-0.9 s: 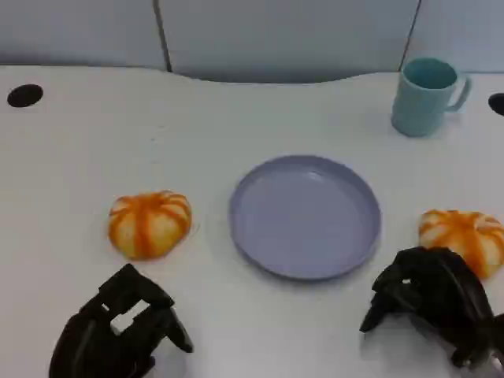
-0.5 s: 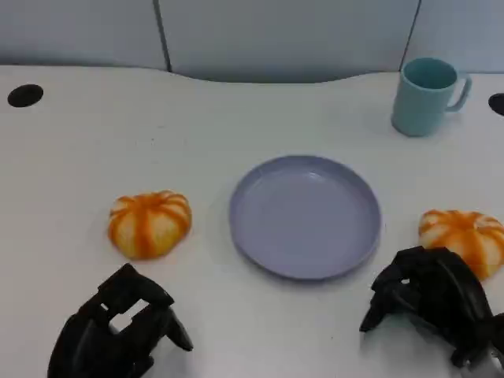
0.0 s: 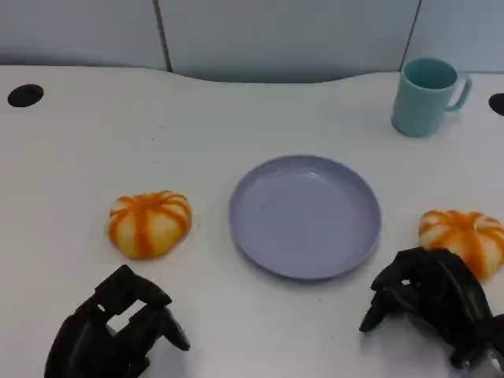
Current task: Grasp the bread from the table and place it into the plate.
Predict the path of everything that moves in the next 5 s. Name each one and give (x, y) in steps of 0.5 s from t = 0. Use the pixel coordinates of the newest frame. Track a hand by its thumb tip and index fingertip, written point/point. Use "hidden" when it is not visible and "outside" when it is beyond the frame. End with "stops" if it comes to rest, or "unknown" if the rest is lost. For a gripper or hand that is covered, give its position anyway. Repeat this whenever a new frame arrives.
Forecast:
orange striped bread: (150, 224) (150, 224) (150, 224) (150, 224) (150, 224) (150, 224) (150, 224) (155, 220) (160, 211) (160, 213) (179, 182)
left robot hand: (187, 348)/(169, 301) (178, 324)/(180, 285) (158, 290)/(171, 204) (148, 269)/(171, 167) (146, 258)/(172, 168) (143, 254)/(171, 176) (145, 257)/(163, 182) (147, 262)/(160, 192) (152, 248)/(169, 189) (160, 246)/(167, 192) (176, 215)/(185, 162)
right robot hand: (362, 330)/(374, 291) (358, 330)/(369, 290) (353, 328)/(363, 287) (350, 328)/(361, 287) (352, 333)/(362, 292) (353, 335)/(364, 294) (354, 336)/(365, 295) (354, 338)/(365, 297) (356, 340)/(367, 299) stops

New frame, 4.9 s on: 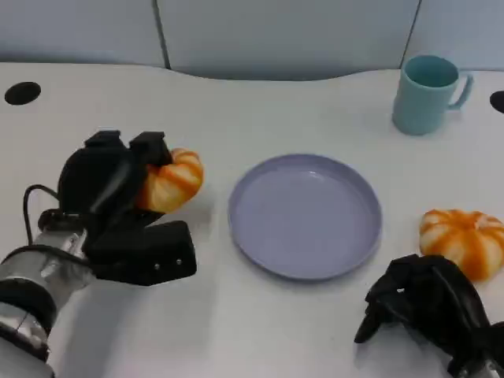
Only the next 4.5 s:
orange striped bread: (163, 181) (241, 186) (302, 193) (296, 212) (285, 216) (279, 216) stops
left robot hand: (162, 214)/(169, 161) (230, 217)/(251, 165) (283, 223)/(316, 173) (274, 231)/(317, 185) (267, 215)/(318, 154) (269, 217)/(307, 153) (258, 231)/(281, 168) (200, 297)/(193, 243) (181, 331)/(164, 282) (187, 342)/(173, 295)
right robot hand: (357, 341)/(368, 300) (353, 345)/(363, 304) (350, 349)/(360, 308) (350, 354)/(359, 313) (350, 353)/(359, 312) (349, 353)/(358, 311) (349, 351)/(358, 310) (352, 347)/(360, 306) (361, 345)/(369, 304) (370, 346)/(378, 304)

